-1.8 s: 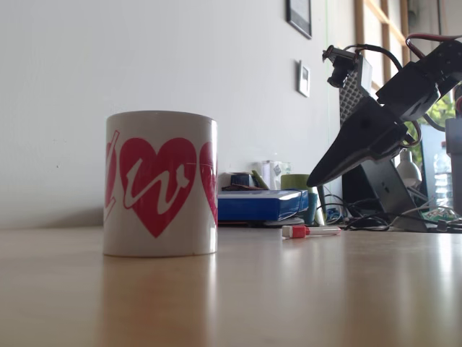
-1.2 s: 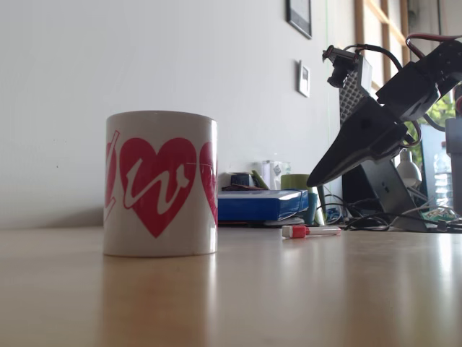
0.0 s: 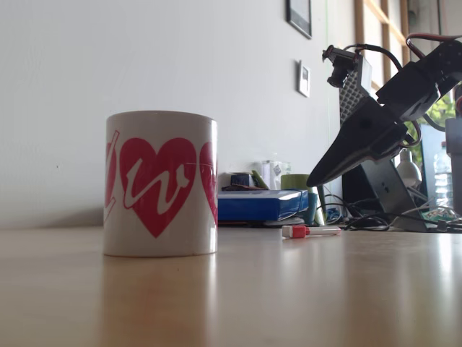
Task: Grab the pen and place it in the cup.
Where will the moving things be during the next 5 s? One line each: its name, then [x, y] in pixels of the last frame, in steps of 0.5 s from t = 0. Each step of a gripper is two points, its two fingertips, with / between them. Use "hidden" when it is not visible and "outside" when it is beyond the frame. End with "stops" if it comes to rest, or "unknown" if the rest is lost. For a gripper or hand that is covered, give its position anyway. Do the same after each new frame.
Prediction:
red and white pen: [310, 231] [310, 231] [310, 231] [310, 231] [310, 231] [310, 231] [310, 231] [310, 231] [308, 231] [303, 231] [299, 231]
gripper: [307, 181]/[307, 181] [307, 181]/[307, 181] [307, 181]/[307, 181] [307, 181]/[307, 181] [297, 167]/[315, 166] [262, 139]/[294, 153] [251, 184]/[296, 204] [255, 201]/[301, 220] [282, 221]/[328, 238] [277, 223]/[299, 231] [279, 224]/[299, 231]

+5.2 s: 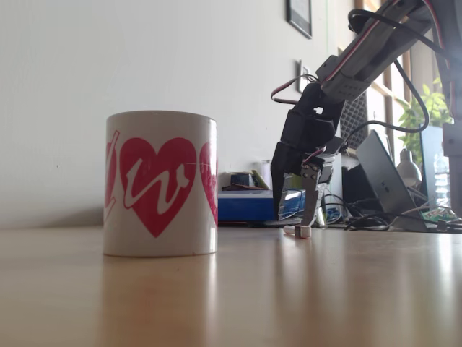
red and white pen: [297, 231] [297, 231] [297, 231] [276, 231] [269, 206] [264, 149] [265, 45] [253, 6] [239, 3] [227, 3] [198, 10]
gripper: [280, 226]/[301, 232] [284, 230]/[305, 235] [278, 232]/[300, 237] [281, 236]/[288, 237] [281, 234]/[284, 235] [249, 128]/[252, 129] [248, 4]/[251, 5] outside outside outside outside

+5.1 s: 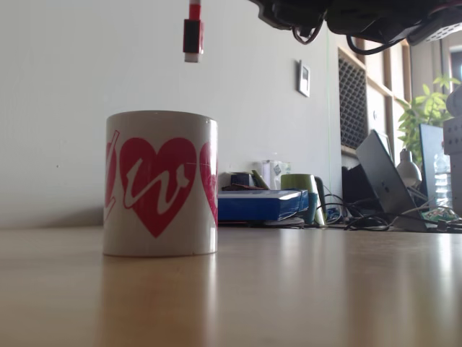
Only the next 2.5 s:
red and white pen: [194, 12] [179, 47] [172, 75] [156, 143] [153, 171] [153, 171]
gripper: outside [168, 7]/[169, 8] [165, 18]/[166, 19] stops

